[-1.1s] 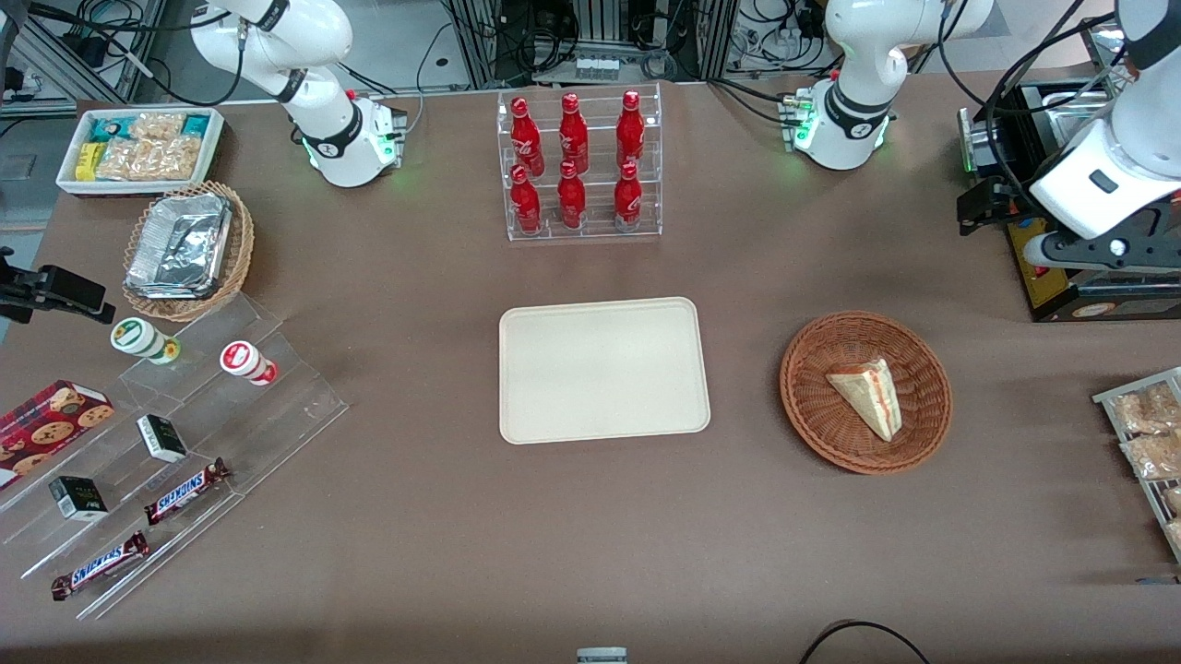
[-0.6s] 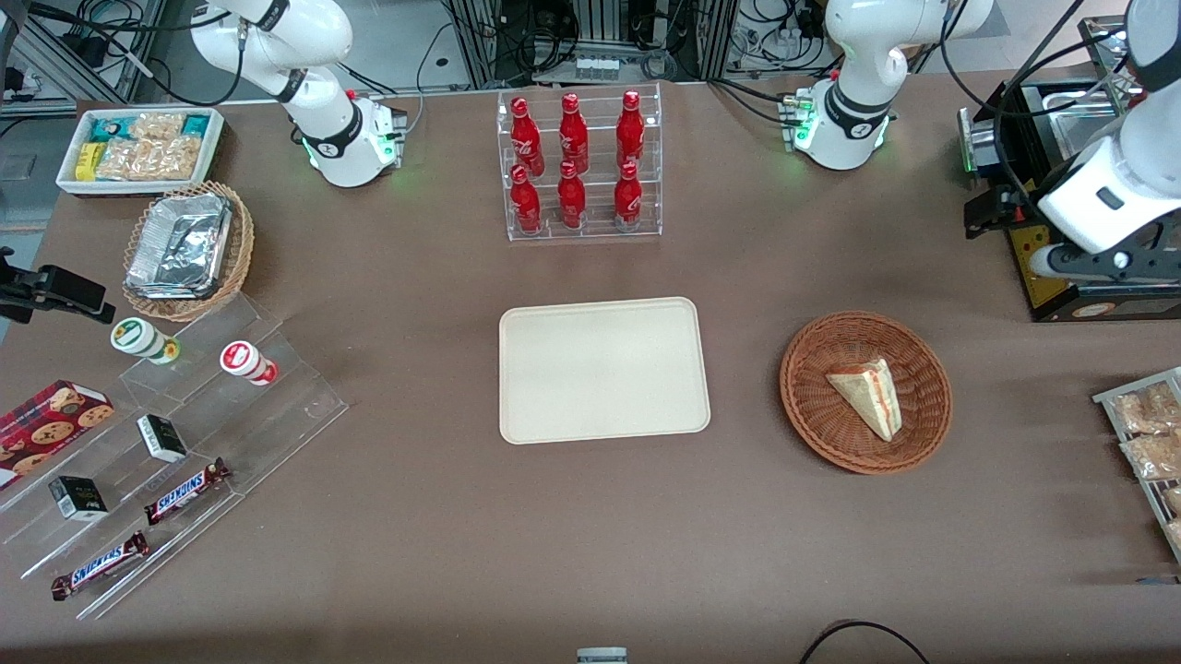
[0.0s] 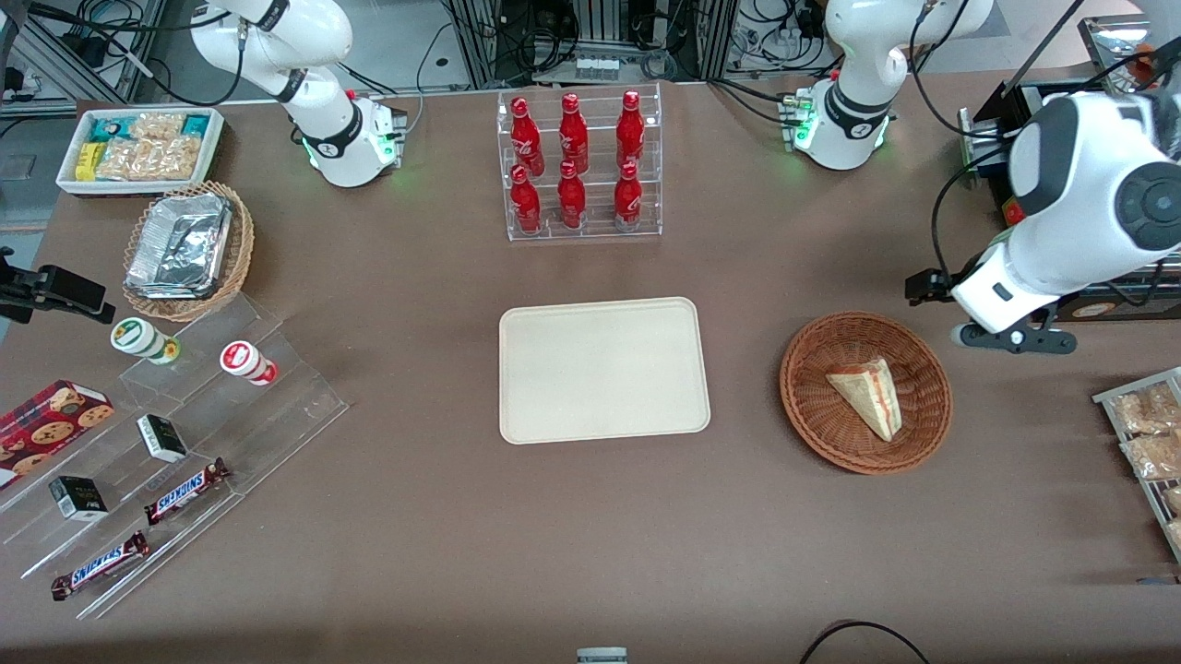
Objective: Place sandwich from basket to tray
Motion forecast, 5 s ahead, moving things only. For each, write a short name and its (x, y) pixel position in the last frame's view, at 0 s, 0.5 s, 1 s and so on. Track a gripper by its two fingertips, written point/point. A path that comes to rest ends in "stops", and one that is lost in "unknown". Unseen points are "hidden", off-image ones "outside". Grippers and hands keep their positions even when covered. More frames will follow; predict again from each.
triangular sandwich: (869, 397) (869, 397) (869, 397) (869, 397) (869, 397) (869, 397) (871, 393) (857, 374) (780, 366) (693, 367) (636, 366)
gripper: (914, 301)/(977, 305) (885, 338)/(941, 333) (877, 373)/(913, 341) (870, 386)/(902, 351) (855, 392)/(887, 358) (854, 390)/(879, 364) (863, 378)/(872, 370) (859, 355)/(866, 350) (777, 343)/(784, 340) (687, 340)/(695, 337) (622, 341)/(629, 339)

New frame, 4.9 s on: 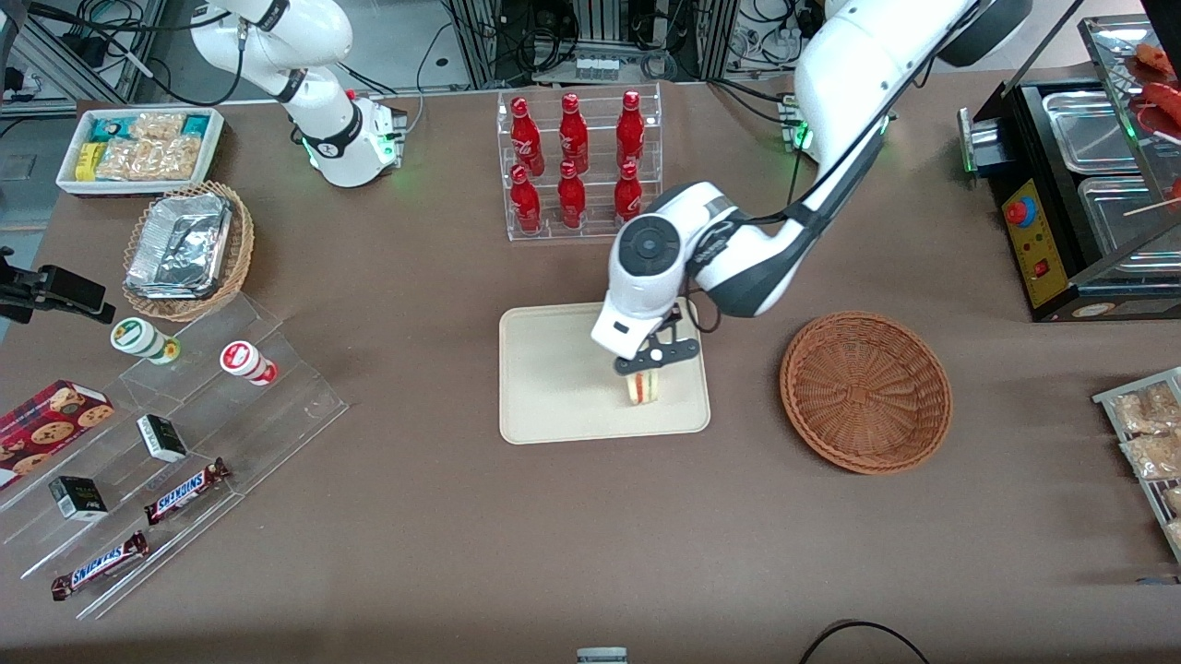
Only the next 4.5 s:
triangular sandwich: (638, 365) (625, 367) (612, 368) stops
gripper: (631, 339)/(639, 337) (602, 342)/(609, 339) (597, 346)/(605, 344) (587, 350)/(612, 342) (576, 354)/(625, 337) (610, 335)/(665, 318) (700, 355)/(760, 340) (757, 345)/(821, 334) (850, 289)/(920, 290) (959, 236)/(1032, 247)

